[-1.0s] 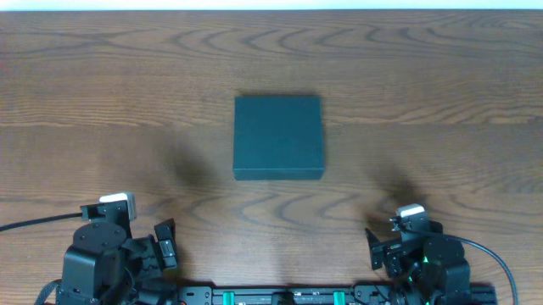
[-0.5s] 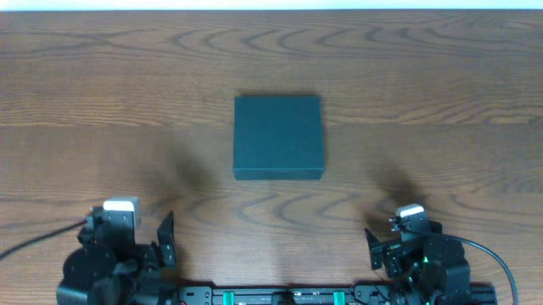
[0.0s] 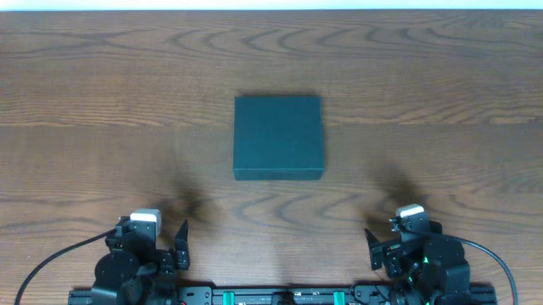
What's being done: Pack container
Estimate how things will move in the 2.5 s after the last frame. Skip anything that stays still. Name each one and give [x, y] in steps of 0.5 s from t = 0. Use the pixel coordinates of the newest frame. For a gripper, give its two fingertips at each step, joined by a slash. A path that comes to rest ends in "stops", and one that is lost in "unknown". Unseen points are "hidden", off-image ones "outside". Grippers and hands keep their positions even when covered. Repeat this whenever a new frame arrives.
robot's left gripper: [139, 220]/[184, 224] [146, 228]/[189, 232] stops

